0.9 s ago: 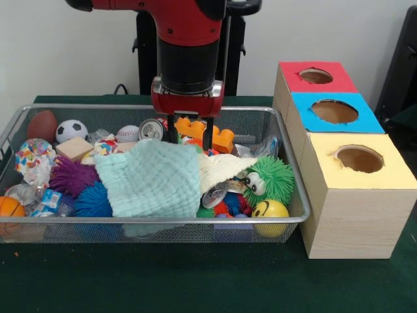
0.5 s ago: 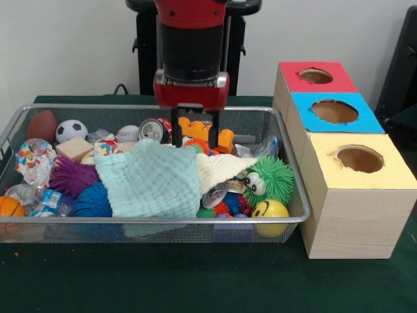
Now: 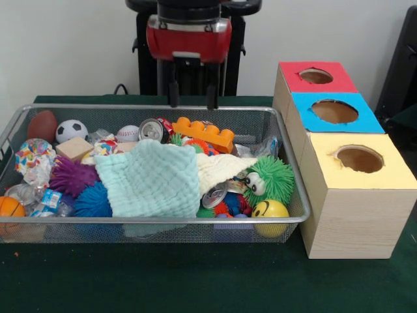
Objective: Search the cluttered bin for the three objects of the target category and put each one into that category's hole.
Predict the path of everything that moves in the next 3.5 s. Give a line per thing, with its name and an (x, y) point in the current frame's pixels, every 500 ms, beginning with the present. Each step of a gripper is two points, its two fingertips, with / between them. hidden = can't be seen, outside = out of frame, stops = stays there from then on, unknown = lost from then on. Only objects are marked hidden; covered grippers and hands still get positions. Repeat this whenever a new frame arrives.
gripper: (203, 109)/(174, 107) (137, 116)/(111, 112) (123, 129)/(100, 125) (140, 140)/(116, 138) (146, 150)/(123, 149) (124, 150)/(103, 148) (116, 151)/(95, 149) (107, 167)/(85, 166)

